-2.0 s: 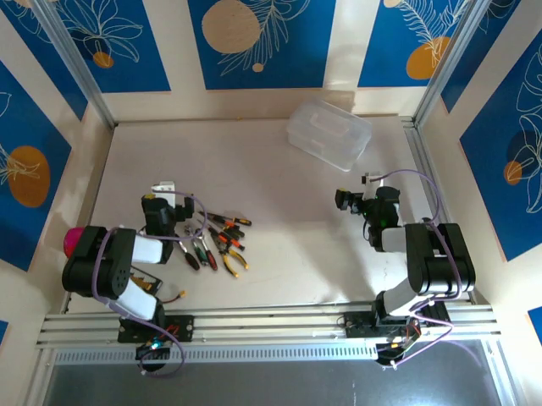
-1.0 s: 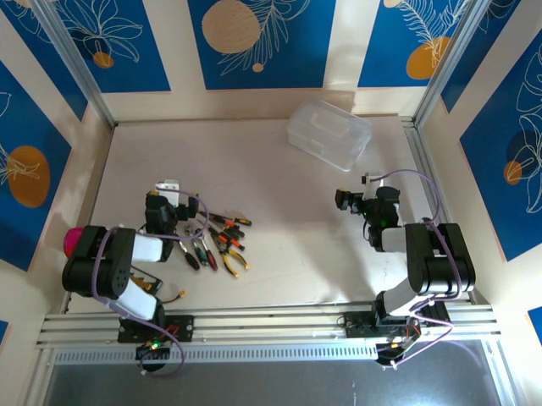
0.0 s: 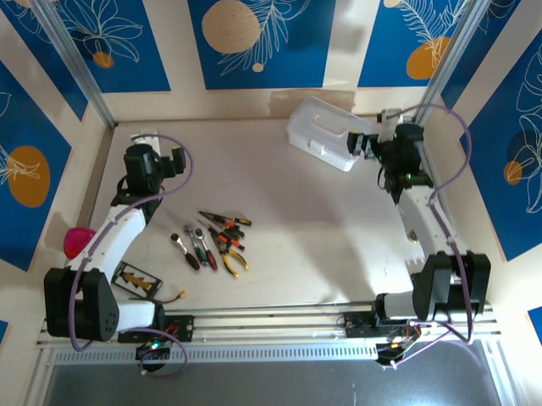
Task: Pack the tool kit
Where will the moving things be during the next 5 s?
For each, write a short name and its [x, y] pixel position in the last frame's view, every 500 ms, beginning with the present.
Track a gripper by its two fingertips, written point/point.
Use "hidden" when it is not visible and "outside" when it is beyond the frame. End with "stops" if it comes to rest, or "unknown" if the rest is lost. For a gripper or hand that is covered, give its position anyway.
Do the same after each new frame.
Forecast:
clear plastic toolbox: [329, 134] [329, 134] [329, 134] [324, 142] [311, 157] [310, 158] [310, 158] [310, 162] [310, 172] [306, 196] [294, 205]
robot's left gripper: [141, 154]/[174, 151] [147, 172]/[179, 169] [152, 173]/[183, 170] [155, 176]/[186, 173] [158, 175]/[189, 172] [164, 178]/[194, 176] [164, 179]/[195, 176] [166, 181]/[196, 179] [167, 181]/[197, 179] [187, 186]/[216, 187] [215, 185]/[243, 190]
robot's right gripper: [356, 135]/[387, 133] [346, 86]/[375, 88] [340, 110]/[363, 115] [335, 127]/[356, 129] [315, 160]/[339, 159] [314, 141]/[337, 139] [306, 149]/[328, 147] [310, 149]/[326, 147] [310, 163]/[326, 162] [307, 187]/[324, 188] [302, 195]/[313, 199]

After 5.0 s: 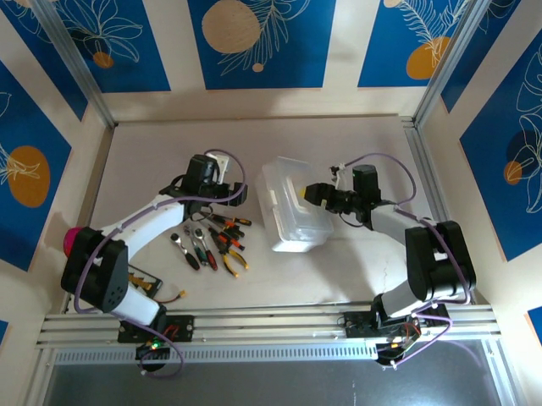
robot's left gripper: [215, 185]/[243, 190] [217, 183]/[244, 188] [218, 182]/[245, 187] [220, 179]/[247, 185] [243, 182]/[265, 179] [267, 201]/[286, 193] [273, 199]/[293, 190] [275, 190]/[296, 182] [281, 188]/[299, 181] [284, 189]/[301, 185] [279, 189]/[295, 189]
robot's right gripper: [302, 194]/[313, 199] [307, 202]/[310, 209] [311, 205]/[316, 215] [319, 199]/[330, 209] [317, 204]/[329, 207] [311, 207]/[323, 208] [307, 206]/[320, 206] [301, 205]/[313, 204] [303, 205]/[315, 205] [304, 205]/[316, 205] [304, 188]/[318, 188]

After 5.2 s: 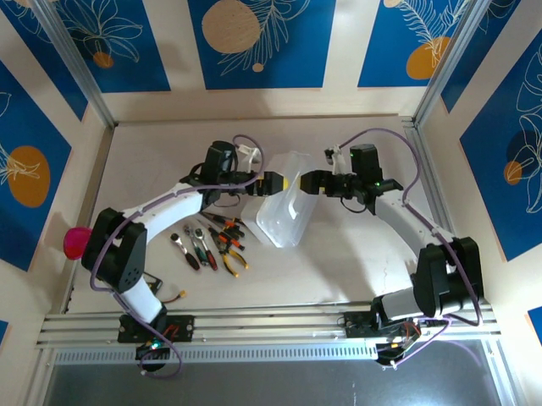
clear plastic toolbox: [283, 201] [285, 207] [289, 208] [291, 209] [290, 210] [291, 209] [294, 207] stops
robot's left gripper: [270, 186]/[287, 186] [263, 203]/[281, 198] [266, 202]/[285, 196] [266, 207]/[285, 200] [265, 207]/[284, 200] [262, 206]/[282, 199] [256, 199]/[274, 192] [257, 189]/[275, 185] [266, 194]/[284, 190] [260, 196]/[280, 194] [257, 198]/[277, 195]
robot's right gripper: [299, 183]/[315, 184] [303, 181]/[322, 183] [305, 193]/[331, 197] [295, 195]/[320, 200] [291, 195]/[317, 199] [292, 195]/[315, 196] [300, 189]/[319, 193] [306, 183]/[321, 190] [306, 180]/[322, 186] [292, 188]/[317, 187] [294, 195]/[314, 193]

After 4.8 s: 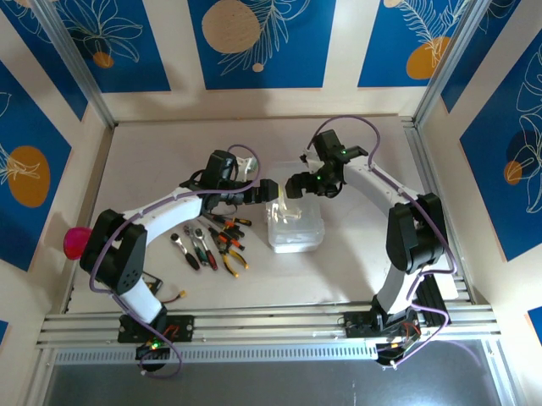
clear plastic toolbox: [295, 207] [298, 207] [302, 207] [302, 207] [303, 206] [304, 205] [307, 204] stops
robot's left gripper: [259, 196]/[279, 193] [255, 197]/[276, 194] [257, 195]/[277, 192] [272, 193]/[289, 191] [287, 193]/[303, 192] [299, 186]/[315, 184] [313, 179]/[328, 178] stops
robot's right gripper: [292, 196]/[316, 193] [297, 194]/[317, 193] [306, 193]/[322, 195] [307, 191]/[321, 195] [308, 191]/[321, 196] [322, 182]/[344, 184] [307, 214]/[334, 203] [298, 226]/[326, 210] [301, 228]/[329, 210] [305, 231]/[334, 212] [308, 224]/[334, 208]

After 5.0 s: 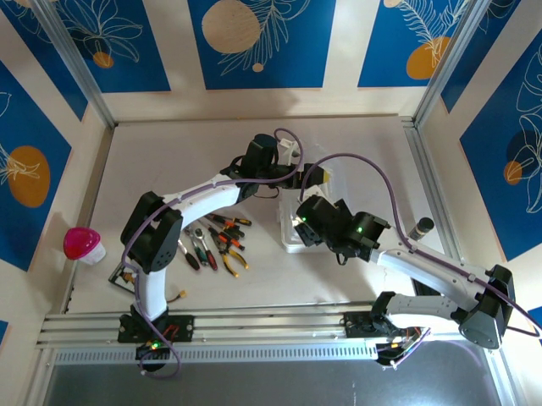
clear plastic toolbox: [308, 200] [303, 200] [304, 199] [305, 198] [308, 197] [322, 198] [327, 202] stops
robot's left gripper: [312, 181]/[328, 180] [299, 177]/[315, 178] [271, 187]/[291, 189] [257, 206]/[281, 208] [256, 207]/[280, 210] [257, 208]/[281, 211] [253, 204]/[278, 206] [210, 207]/[237, 205] [209, 262]/[227, 261] [219, 261]/[231, 261] [225, 259]/[232, 259]
robot's right gripper: [308, 224]/[334, 208] [312, 219]/[333, 207] [314, 217]/[336, 205] [318, 214]/[340, 205] [326, 212]/[350, 204] [352, 208]/[384, 208] [342, 205]/[377, 201] [294, 204]/[322, 192] [286, 204]/[313, 191] [289, 207]/[315, 195] [292, 206]/[319, 195]

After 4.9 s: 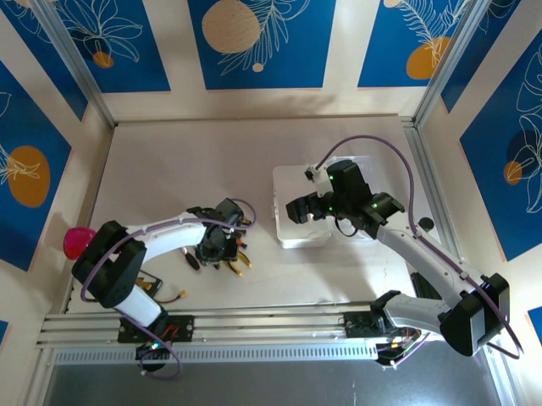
yellow-handled pliers: [231, 255] [229, 253] [238, 235] [264, 208] [290, 181] [296, 185] [293, 195] [288, 203] [287, 209] stops
robot's left gripper: [225, 259]/[232, 259] [228, 259]/[228, 259] [226, 227]/[226, 227] [269, 191]/[269, 191] [285, 186]/[285, 186] [257, 184]/[273, 186] [203, 201]/[231, 200] [200, 207]/[229, 206] [200, 208]/[229, 207] [188, 216]/[218, 213] [172, 242]/[195, 236]
robot's right gripper: [292, 206]/[318, 195] [294, 204]/[320, 194] [294, 202]/[319, 191] [283, 194]/[300, 188] [291, 185]/[295, 184] [302, 190]/[304, 189] [298, 205]/[300, 205] [292, 206]/[294, 206] [284, 197]/[291, 197] [266, 190]/[294, 187] [263, 198]/[290, 192]

